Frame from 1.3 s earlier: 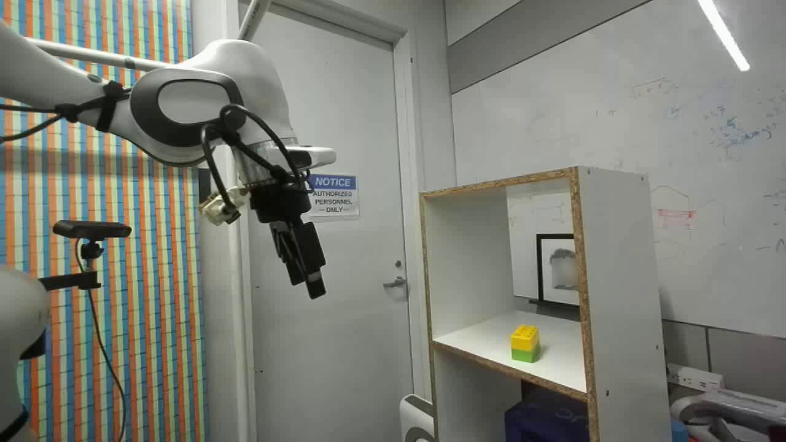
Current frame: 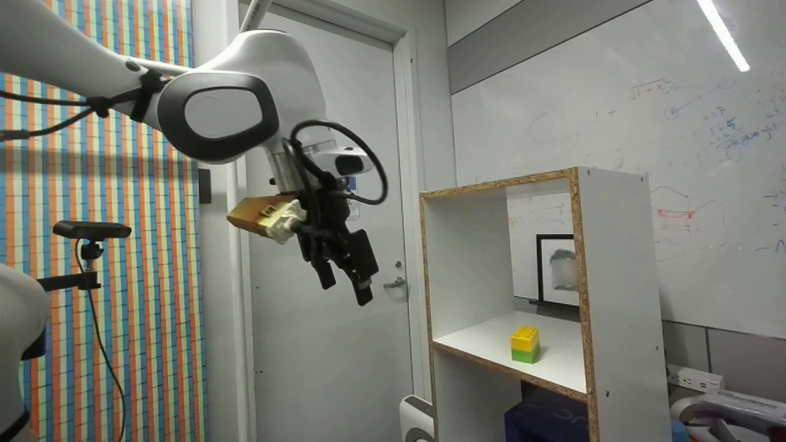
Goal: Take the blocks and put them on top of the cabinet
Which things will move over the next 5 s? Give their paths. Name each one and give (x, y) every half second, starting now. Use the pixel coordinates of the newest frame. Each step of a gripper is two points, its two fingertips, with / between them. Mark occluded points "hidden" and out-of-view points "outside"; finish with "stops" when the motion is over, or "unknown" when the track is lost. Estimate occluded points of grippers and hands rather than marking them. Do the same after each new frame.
yellow and green block stack: (526, 344) (526, 344) (526, 344) (526, 344) (527, 344) (514, 354) (498, 331) (483, 257) (467, 130) (499, 113) (524, 157)
gripper: (365, 301)/(331, 288) (447, 337)/(395, 323) (516, 334)/(465, 330) (548, 334)/(499, 330) (551, 355)/(523, 351) (543, 357)/(523, 354) (512, 370)/(491, 367) (499, 273)/(480, 273) (481, 141)/(466, 144) (514, 124)/(501, 127) (544, 166)/(528, 167)

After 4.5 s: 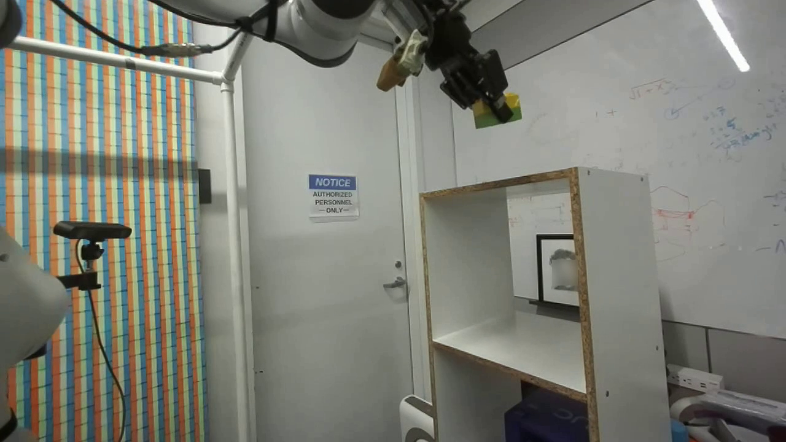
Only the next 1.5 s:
yellow and green block stack: (497, 110) (522, 154) (531, 168) (531, 168)
gripper: (510, 120)/(497, 123) (543, 166)/(529, 167) (513, 151)/(486, 155) (433, 177)/(410, 180)

